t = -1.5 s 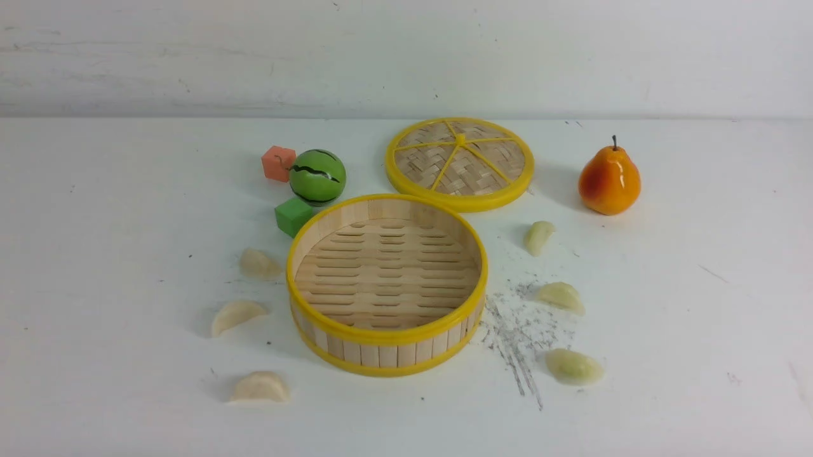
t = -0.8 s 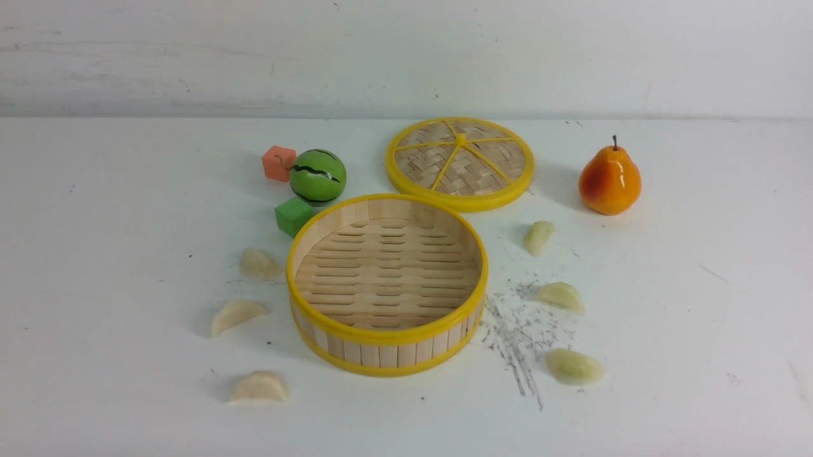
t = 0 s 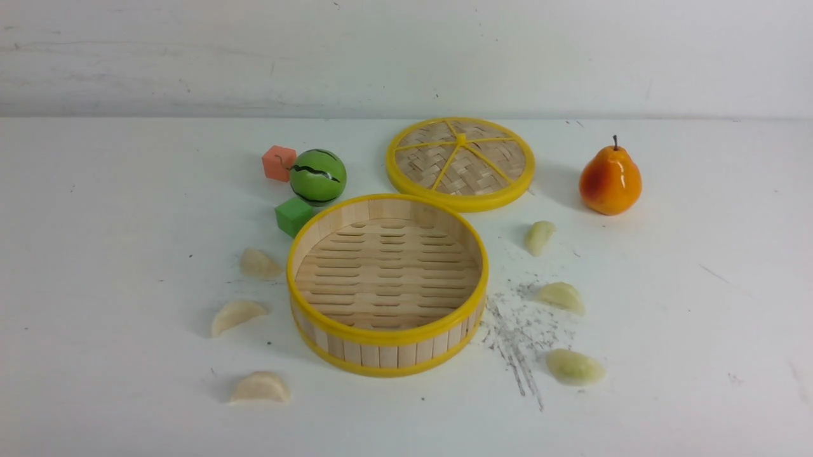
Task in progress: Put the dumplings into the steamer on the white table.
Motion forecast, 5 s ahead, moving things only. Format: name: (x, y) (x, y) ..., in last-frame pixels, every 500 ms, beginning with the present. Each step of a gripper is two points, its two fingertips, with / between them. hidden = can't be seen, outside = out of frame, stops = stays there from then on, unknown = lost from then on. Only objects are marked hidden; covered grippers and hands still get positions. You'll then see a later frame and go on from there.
white dumpling: (259, 388) (259, 388) (259, 388) (259, 388) (259, 388) (259, 388) (283, 331) (323, 236) (348, 250) (354, 258) (354, 258)
robot's left gripper: outside outside outside (95, 410)/(95, 410) (238, 382)/(245, 383) (248, 361)/(274, 389) (254, 390)/(284, 401) (309, 220)/(333, 223) (352, 241)/(371, 245) (268, 174)/(313, 186) (218, 291)/(256, 305)
robot's right gripper: outside outside outside outside (705, 456)/(705, 456) outside outside (637, 447)/(638, 445) stops

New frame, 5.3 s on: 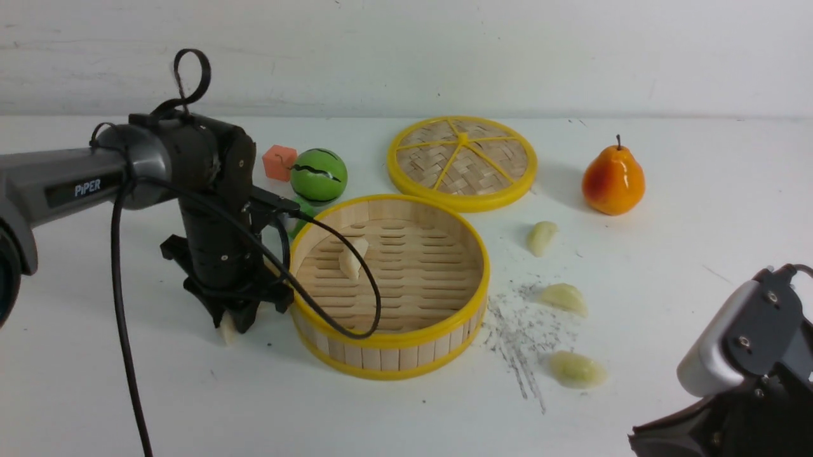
white dumpling: (234, 320) (321, 189) (362, 225) (394, 254) stops
white dumpling: hidden (260, 264) (260, 264) (260, 264) (260, 264) (257, 263) (300, 220) (403, 238) (428, 254) stops
robot's left gripper: (227, 314)/(248, 325) (315, 188)/(333, 187) (379, 254)/(397, 255) (321, 188)/(360, 196) (242, 234)/(273, 225) (245, 266)/(273, 260) (251, 234)/(267, 233) (414, 243)/(430, 245) (417, 252)/(450, 256) (370, 91)/(370, 91) (92, 265)/(92, 265)
robot's right gripper: (636, 449)/(639, 445) (635, 438)/(639, 433) (635, 438)/(640, 431) (634, 439)/(640, 430) (633, 435)/(640, 425) (632, 433)/(640, 423) (630, 433)/(638, 422) (629, 432)/(639, 421) (629, 433)/(639, 421) (600, 398)/(632, 371) (562, 363)/(588, 334)

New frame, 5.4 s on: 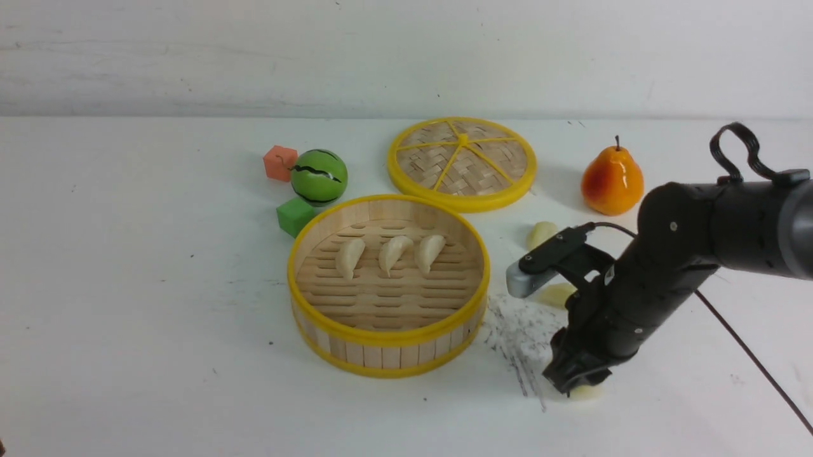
pale green dumpling: (579, 383) (437, 319) (344, 299) (345, 312) stops
pale green dumpling: (560, 297) (560, 297) (560, 297) (560, 297) (561, 301) (531, 218) (419, 280) (391, 301) stops
pale green dumpling: (540, 237) (540, 237) hidden hidden (540, 237) (540, 237) (540, 237) (540, 237) (540, 237) (541, 239) (504, 236)
robot's left gripper: outside (18, 426)/(18, 426) (21, 439)/(21, 439) (17, 438)/(17, 438) (18, 420)/(19, 421) (18, 419)/(19, 419) stops
robot's right gripper: (555, 381)/(570, 367) (399, 258)/(419, 249) (331, 299)/(354, 295) (414, 197)/(455, 189) (546, 291)/(561, 272) (533, 251)/(548, 243) (379, 292)/(396, 280) (371, 292)/(413, 274) (535, 175)/(583, 180) (526, 228)/(557, 236) (528, 228)/(548, 229)

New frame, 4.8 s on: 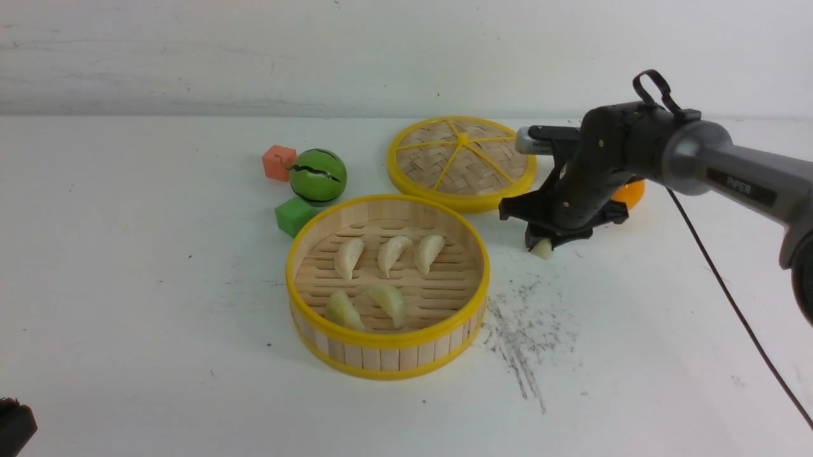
pale green dumpling: (542, 241) (446, 228) (429, 291) stops
robot's left gripper: (13, 416)/(19, 419) (13, 416)/(20, 420) (12, 416)/(20, 420) (12, 416)/(23, 422) (11, 416)/(24, 423) (12, 420)/(27, 427) (23, 422)/(39, 431) (22, 421)/(40, 431) (21, 421)/(41, 432) (20, 420)/(42, 432) outside/(10, 445)
robot's right gripper: (531, 240)/(550, 241) (441, 221)/(460, 219) (416, 293)/(437, 286) (456, 159)/(475, 152) (757, 301)/(758, 300) outside outside outside stops

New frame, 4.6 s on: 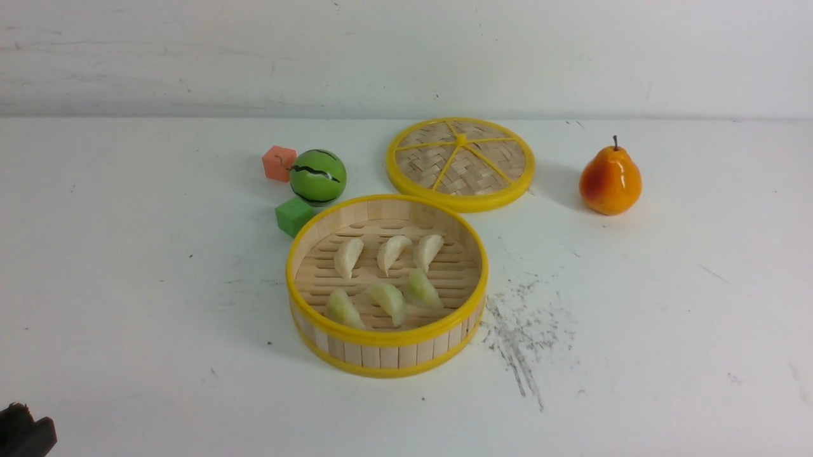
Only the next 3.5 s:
robot's left gripper: (20, 420)/(42, 432) outside/(7, 448) outside stops

